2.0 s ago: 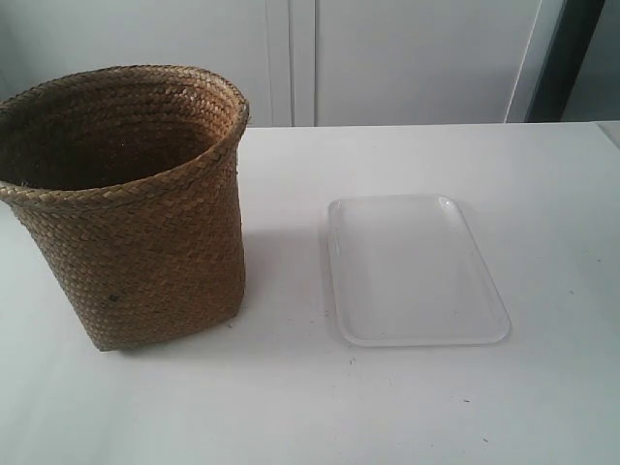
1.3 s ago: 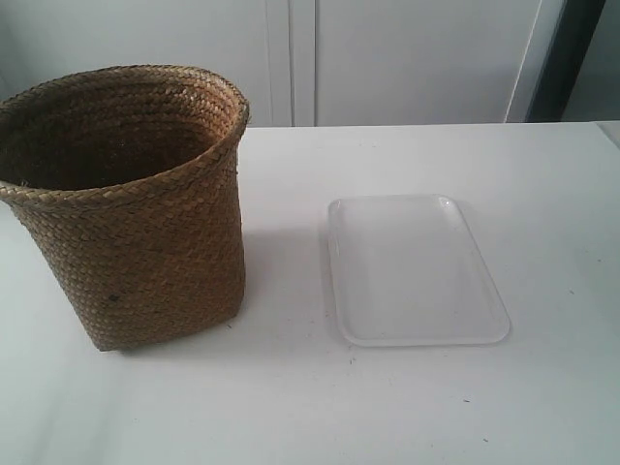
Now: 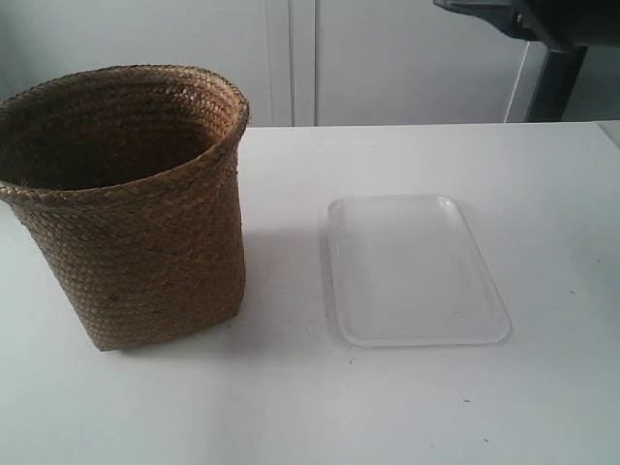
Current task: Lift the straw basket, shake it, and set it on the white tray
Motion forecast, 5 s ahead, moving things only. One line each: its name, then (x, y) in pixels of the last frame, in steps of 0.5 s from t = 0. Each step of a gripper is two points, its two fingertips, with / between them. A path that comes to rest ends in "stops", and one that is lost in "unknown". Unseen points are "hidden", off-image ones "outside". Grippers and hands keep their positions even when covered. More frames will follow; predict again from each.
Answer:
woven straw basket: (130, 199) (130, 199) (129, 198) (138, 193) (140, 192) (141, 191) (141, 191) (145, 193) (150, 196) (152, 145) (175, 123)
robot's left gripper: outside outside outside/(15, 137) (32, 127)/(48, 125) (33, 125)/(49, 124) (33, 122)/(49, 121) (38, 123)/(53, 122) (38, 123)/(54, 123) (41, 125)/(56, 125) (41, 100)/(56, 100) (40, 70)/(55, 68)
robot's right gripper: outside (426, 49)/(426, 49) (403, 54)/(403, 54) (290, 86)/(290, 86) outside (557, 15)/(557, 15) (350, 46)/(351, 46) (257, 84)/(296, 85) (255, 131)/(274, 130) (240, 94)/(250, 92) (294, 72)/(305, 69)

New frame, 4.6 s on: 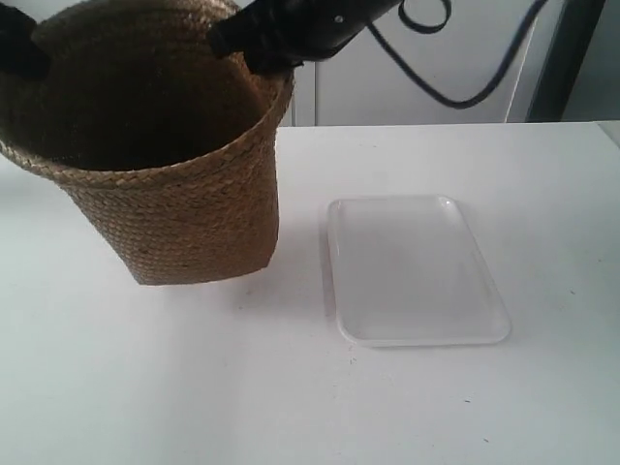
woven straw basket: (152, 133) (180, 121) (191, 131) (195, 120) (200, 138) (202, 138) (207, 141) (214, 146) (296, 115) (352, 120) (383, 132)
red cylinders: hidden (225, 188) (241, 202) (247, 184) (252, 194) (259, 190) (264, 196) (268, 209) (318, 189) (345, 198) (370, 214)
robot's left gripper: (32, 75)/(48, 75) (52, 59)/(67, 57) (93, 52)/(108, 50) (102, 103)/(116, 103) (87, 21)/(102, 21) (69, 18)/(85, 17) (69, 42)/(86, 42) (97, 83)/(112, 83) (167, 36)/(182, 33) (224, 70)/(238, 67) (272, 90)/(286, 88)
robot's right gripper: (248, 68)/(258, 66) (303, 55)/(315, 52) (302, 48)/(314, 44) (291, 100)/(301, 96) (293, 6)/(305, 3) (311, 22)/(323, 19) outside (297, 20)/(308, 18) outside (486, 49)/(497, 47) (497, 79)/(507, 78)

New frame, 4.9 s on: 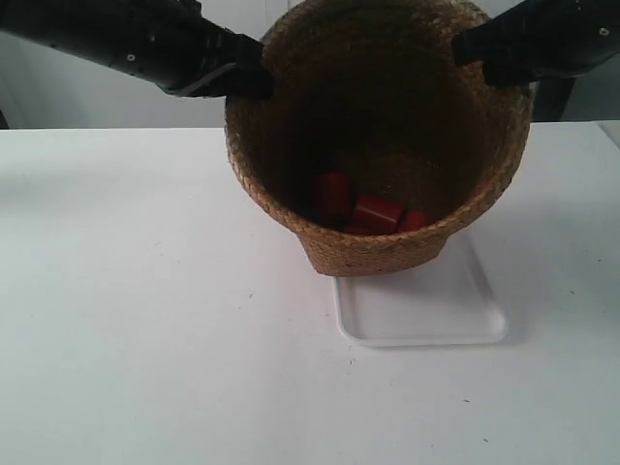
woven straw basket: (378, 131) (404, 139) (411, 146) (418, 153) (414, 151) (410, 150) (403, 155) stops
red cylinders: (367, 212) (381, 220) (384, 224) (387, 229) hidden hidden hidden hidden hidden hidden hidden
robot's left gripper: (263, 88)/(277, 86) (288, 93)/(302, 89) (318, 104)/(331, 100) (315, 101)/(329, 97) (305, 88)/(339, 78) (296, 73)/(330, 64) (275, 51)/(310, 47) (284, 31)/(288, 31) (210, 49)/(214, 50) (109, 134)/(113, 135) (82, 179)/(86, 180)
robot's right gripper: (487, 76)/(498, 75) (517, 92)/(527, 91) (527, 103)/(537, 102) (513, 123)/(522, 122) (489, 130)/(527, 126) (487, 105)/(525, 101) (492, 75)/(531, 70) (537, 9)/(561, 5) outside outside outside

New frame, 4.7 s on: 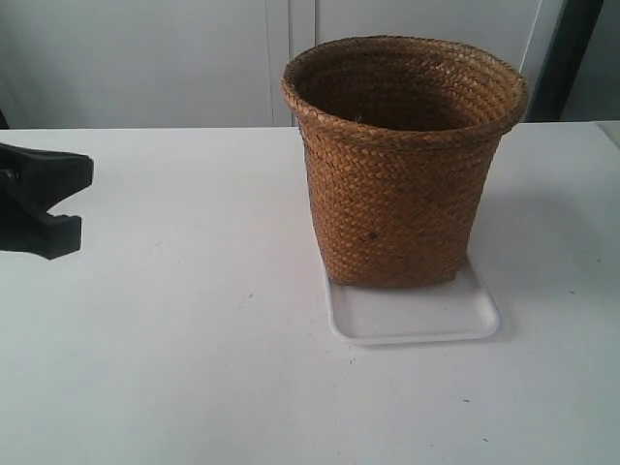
robot's left gripper: (83, 163)/(88, 164) (82, 179)/(86, 180) (82, 179)/(86, 180) (82, 180)/(86, 180) (82, 179)/(86, 180) (82, 178)/(86, 179) outside outside outside outside outside

